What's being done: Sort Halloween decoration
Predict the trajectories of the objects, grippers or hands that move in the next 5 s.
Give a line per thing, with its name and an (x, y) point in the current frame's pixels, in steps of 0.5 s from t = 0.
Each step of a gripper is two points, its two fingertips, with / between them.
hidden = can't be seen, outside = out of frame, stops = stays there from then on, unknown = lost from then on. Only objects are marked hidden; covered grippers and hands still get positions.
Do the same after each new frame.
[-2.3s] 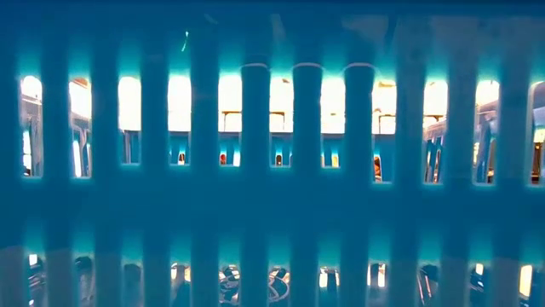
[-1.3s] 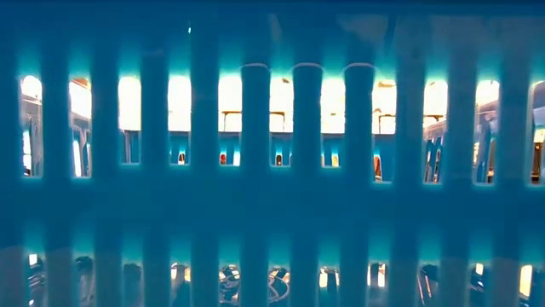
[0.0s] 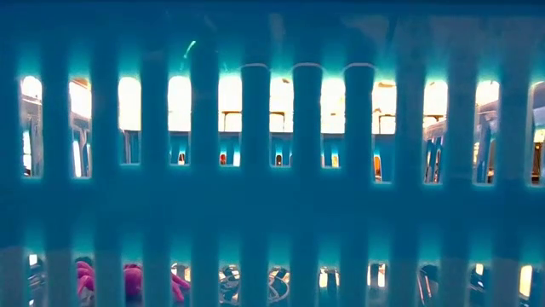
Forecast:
right gripper: outside outside (445, 118)/(470, 116) (469, 133)/(492, 132) (493, 148)/(515, 147) (499, 157)/(520, 157) (494, 162)/(515, 162) (494, 162)/(515, 162) (487, 157)/(507, 157) (462, 136)/(478, 136) outside

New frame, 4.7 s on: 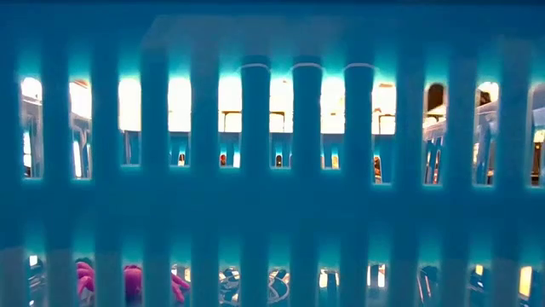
right gripper: (451, 128)/(467, 128) outside outside outside outside outside (500, 147)/(521, 147) (507, 158)/(528, 158) (505, 154)/(525, 154) (502, 149)/(519, 149) outside

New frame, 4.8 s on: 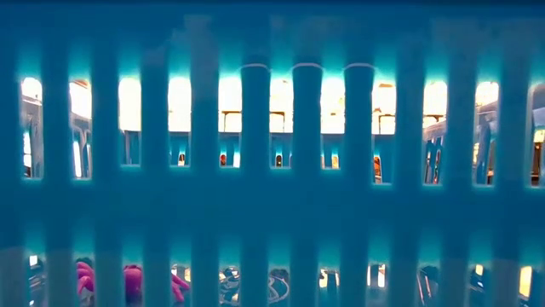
right gripper: outside outside outside outside outside (464, 136)/(494, 136) (467, 147)/(494, 147) (473, 156)/(496, 156) (477, 158)/(498, 158) (477, 145)/(494, 145) outside

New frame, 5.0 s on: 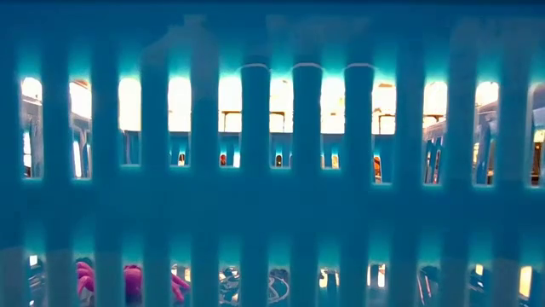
right gripper: outside outside outside outside outside outside (337, 158)/(375, 153) (321, 165)/(354, 164) (314, 168)/(342, 168) (317, 169)/(337, 169) (316, 154)/(332, 153)

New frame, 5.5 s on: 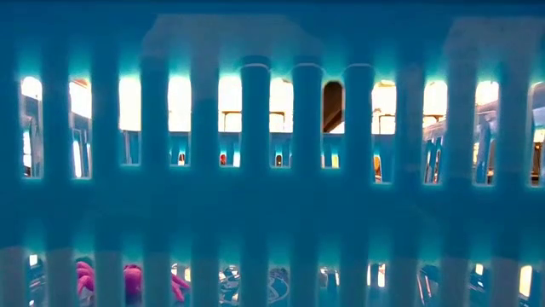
right gripper: (313, 136)/(327, 133) (313, 162)/(345, 162) (313, 169)/(341, 169) (318, 169)/(336, 169) (322, 155)/(337, 155) outside outside outside outside outside outside

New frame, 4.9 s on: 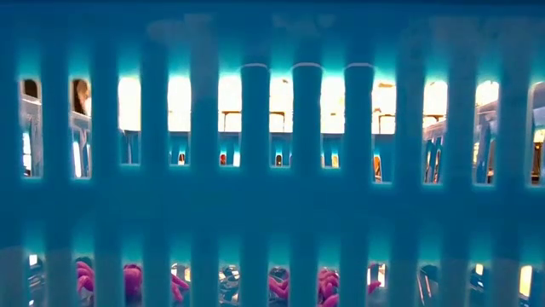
left gripper: (56, 121)/(85, 118) (60, 149)/(87, 147) (65, 153)/(88, 152) (71, 157)/(89, 157) (98, 144)/(113, 144) (124, 130)/(136, 130) outside outside outside outside outside

